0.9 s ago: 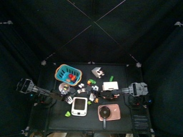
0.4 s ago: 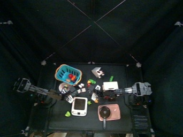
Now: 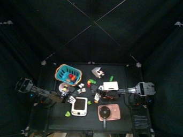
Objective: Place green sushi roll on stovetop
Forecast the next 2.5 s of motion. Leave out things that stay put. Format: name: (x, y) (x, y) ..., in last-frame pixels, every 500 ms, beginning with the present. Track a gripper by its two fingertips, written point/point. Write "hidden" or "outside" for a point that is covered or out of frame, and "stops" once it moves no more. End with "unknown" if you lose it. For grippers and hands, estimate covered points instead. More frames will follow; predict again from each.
left gripper: (75, 103)/(73, 100) (79, 111)/(79, 108) (82, 113)/(83, 110) stops

